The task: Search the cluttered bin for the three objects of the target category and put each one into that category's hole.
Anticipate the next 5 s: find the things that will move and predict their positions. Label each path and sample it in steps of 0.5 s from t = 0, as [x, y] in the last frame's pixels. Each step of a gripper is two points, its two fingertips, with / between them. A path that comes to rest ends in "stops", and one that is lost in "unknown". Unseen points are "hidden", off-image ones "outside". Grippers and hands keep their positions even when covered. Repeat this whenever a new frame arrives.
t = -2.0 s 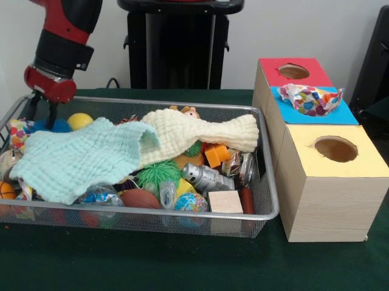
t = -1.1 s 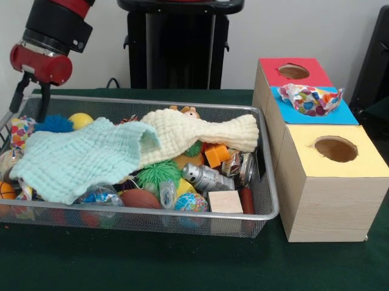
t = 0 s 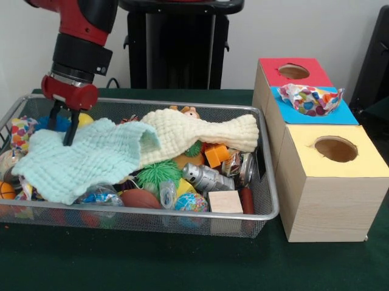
gripper: [62, 142]/[47, 136] [33, 127]/[19, 120] [22, 120]/[9, 113] [48, 134]/[35, 127] [55, 138]/[42, 131] [45, 129]/[33, 122] [42, 122]/[31, 115] [44, 125]/[33, 119] [40, 126]/[29, 120] [33, 121]/[22, 116] [30, 122]/[18, 118]

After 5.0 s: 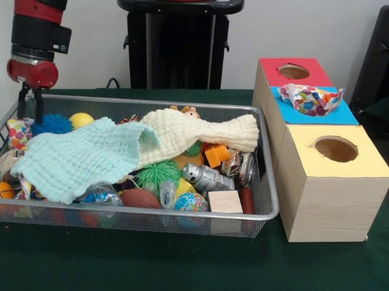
crumpled polka-dot paper: [20, 138] [22, 141] [23, 146] [21, 145] [16, 142] [17, 144] [17, 142] [22, 136] stops
gripper: [30, 122]/[18, 118] [44, 135]/[32, 132] [48, 152]/[37, 149] [42, 147]/[31, 144] [31, 138]/[19, 135] [28, 139]/[28, 139] [30, 144]/[30, 144] outside outside [16, 87]/[16, 87] [57, 103]/[38, 98]

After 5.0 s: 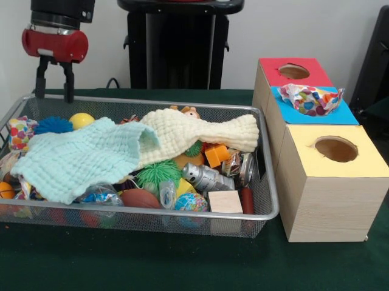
gripper: [56, 103]/[38, 98] [28, 101]/[12, 95] [0, 102]/outside [36, 109]/[28, 104] [73, 110]/[65, 106] [71, 115]/[64, 110] [59, 114]/[53, 110] [52, 110]/[47, 107] [47, 107]/[42, 105] [43, 107]/[39, 105] [29, 113]/[25, 111]

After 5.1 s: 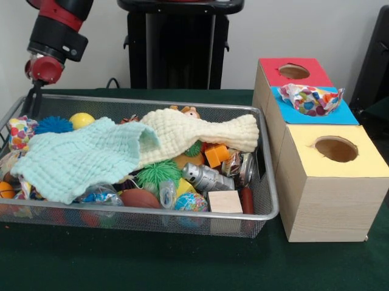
crumpled polka-dot paper: [22, 136] [22, 137] [20, 138] [16, 138] [18, 136] [55, 118] [131, 92] [205, 61] [257, 35] [294, 22] [300, 29]
light blue cloth: [84, 158] [84, 158] [84, 158] [84, 158] [84, 157] [92, 159] [99, 160] stops
gripper: [27, 114]/[23, 112] [20, 124]/[16, 121] [16, 132]/[11, 130] [7, 134]/[7, 134] [9, 130]/[9, 130] [48, 100]/[48, 100] [138, 70]/[138, 70] [217, 40]/[217, 40] [264, 15]/[264, 15] [294, 7]/[294, 7] [298, 14]/[298, 14]

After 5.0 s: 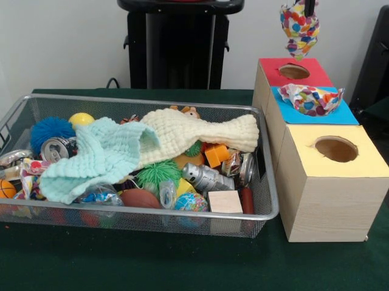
crumpled polka-dot paper: [300, 29] [305, 40] [314, 56] [318, 76] [314, 95] [312, 105] [313, 104] [313, 105] [312, 112] hidden hidden
gripper: [298, 14]/[298, 14] [303, 25]/[303, 25] [313, 43]/[313, 43] [318, 69]/[318, 69] [306, 95]/[306, 95] [303, 102]/[303, 102] [311, 97]/[311, 97] [309, 101]/[309, 101] [300, 135]/[300, 135] [305, 144]/[305, 144] [307, 140]/[301, 137]

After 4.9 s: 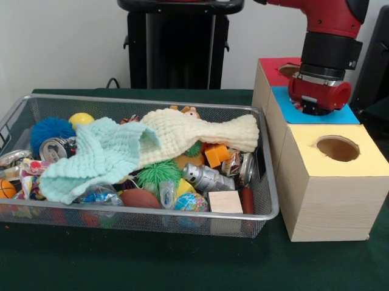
gripper: [307, 141]/[302, 139] [314, 127]/[299, 121] [297, 114]/[297, 114] [297, 108]/[297, 108] [308, 72]/[308, 72] [300, 46]/[300, 46] [264, 62]/[264, 62] [220, 80]/[220, 80] [172, 91]/[172, 91] [138, 105]/[138, 105] [122, 111]/[122, 111]

